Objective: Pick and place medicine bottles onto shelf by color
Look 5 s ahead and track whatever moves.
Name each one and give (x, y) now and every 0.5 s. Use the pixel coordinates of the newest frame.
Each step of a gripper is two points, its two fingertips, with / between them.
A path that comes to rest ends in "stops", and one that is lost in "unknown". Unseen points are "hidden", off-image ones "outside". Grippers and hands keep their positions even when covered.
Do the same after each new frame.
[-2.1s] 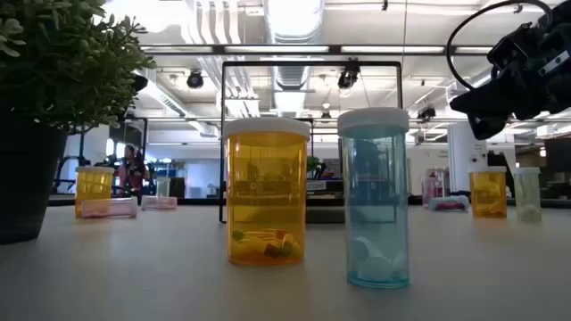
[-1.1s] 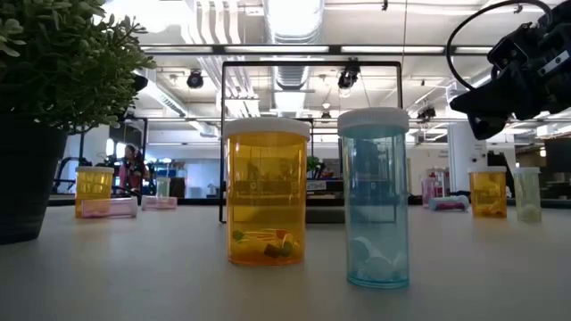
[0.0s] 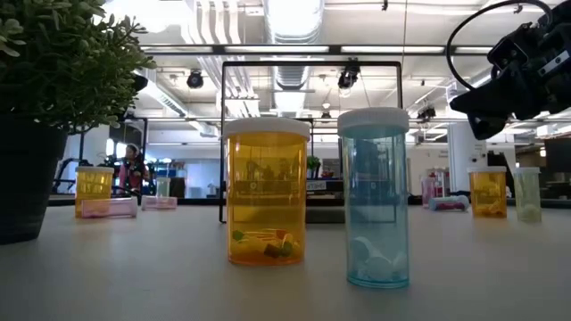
robot's right gripper: (454, 128)/(453, 129) (454, 128)/(453, 129) (454, 128)/(453, 129) (454, 128)/(453, 129) (440, 97)/(439, 98) (431, 116)/(432, 117) (430, 122)/(431, 123) (430, 135)/(432, 135) (439, 140)/(442, 140) (440, 162)/(442, 162) (431, 167)/(435, 167)

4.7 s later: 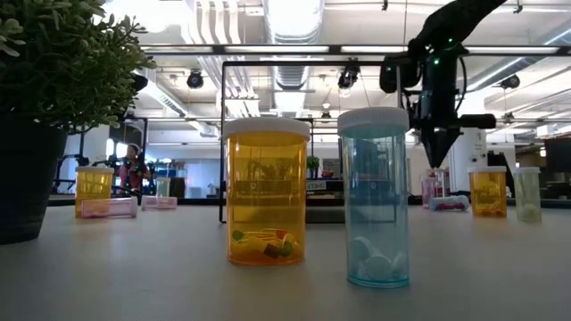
pink medicine bottle: (429, 193) (429, 193) (429, 193) (429, 193) (429, 193) (428, 193) (414, 186) (385, 163) (347, 157) (317, 165) (305, 168)
robot's right gripper: (434, 166)/(437, 166) (427, 167)/(438, 167) (419, 173)/(444, 172) (414, 187)/(444, 186) (413, 188)/(437, 188) (418, 188)/(432, 188) (414, 187)/(426, 187) (374, 158)/(384, 160) (342, 153)/(351, 155) (312, 160)/(322, 161) (298, 166)/(307, 167)

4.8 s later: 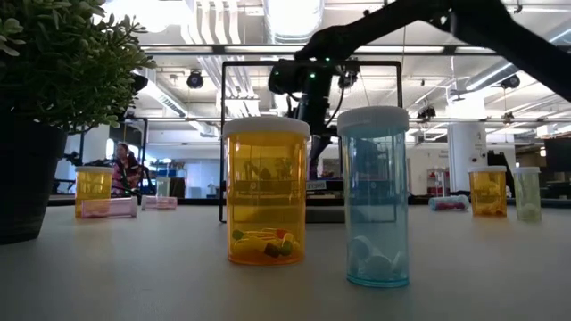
robot's right gripper: (302, 165)/(311, 166) (299, 167)/(309, 168) (300, 168)/(309, 169) (298, 168)/(309, 169) (296, 166)/(317, 167) (302, 162)/(324, 163) (304, 159)/(325, 160) (315, 152)/(336, 153) (342, 149)/(366, 151) (408, 160)/(436, 161) (444, 168)/(477, 168)

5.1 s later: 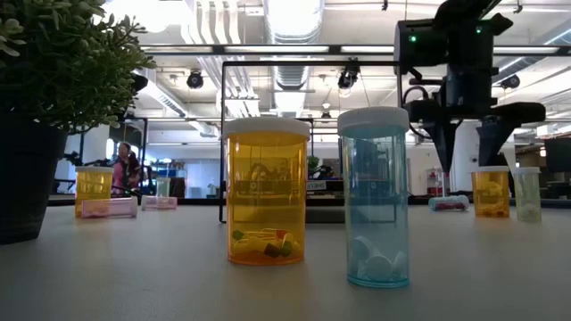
orange medicine bottle: (491, 192) (491, 192) (492, 192) (492, 192) (488, 192) (477, 192) (448, 178) (406, 154) (356, 150) (310, 161) (295, 165)
robot's right gripper: (448, 170)/(481, 170) (452, 172)/(485, 171) (452, 171)/(493, 171) (457, 175)/(510, 174) (458, 176)/(501, 176) (461, 177)/(491, 177) (433, 162)/(461, 166) (397, 139)/(421, 140) (346, 143)/(367, 144) (300, 149)/(320, 152) (290, 159)/(309, 161)

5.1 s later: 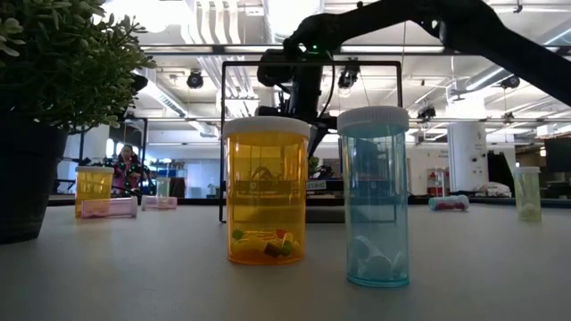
robot's right gripper: (291, 159)/(310, 161) (297, 161)/(316, 162) (297, 161)/(316, 162) (295, 159)/(314, 161) (295, 159)/(314, 160) (294, 159)/(314, 160) (290, 154)/(321, 157) (296, 134)/(328, 138) (316, 131)/(347, 137) (372, 140)/(406, 149) (429, 160)/(476, 170)

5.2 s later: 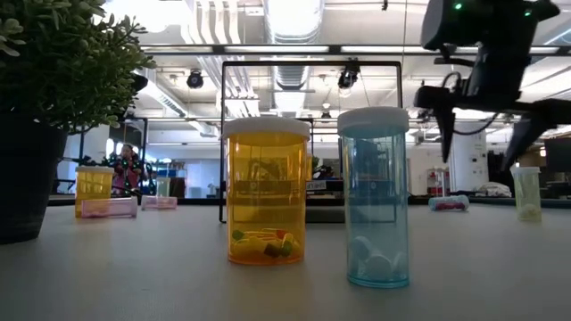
pale green medicine bottle: (527, 194) (527, 194) (527, 194) (527, 194) (527, 194) (527, 194) (527, 194) (523, 193) (522, 193) (523, 193) (506, 182)
robot's right gripper: (446, 162)/(502, 170) (482, 163)/(553, 170) (493, 174)/(559, 179) (492, 185)/(551, 187) (485, 185)/(539, 185) (481, 184)/(537, 186) (480, 184)/(537, 186) (490, 184)/(524, 186) (496, 185)/(521, 186) (504, 185)/(523, 186) (478, 164)/(495, 165)

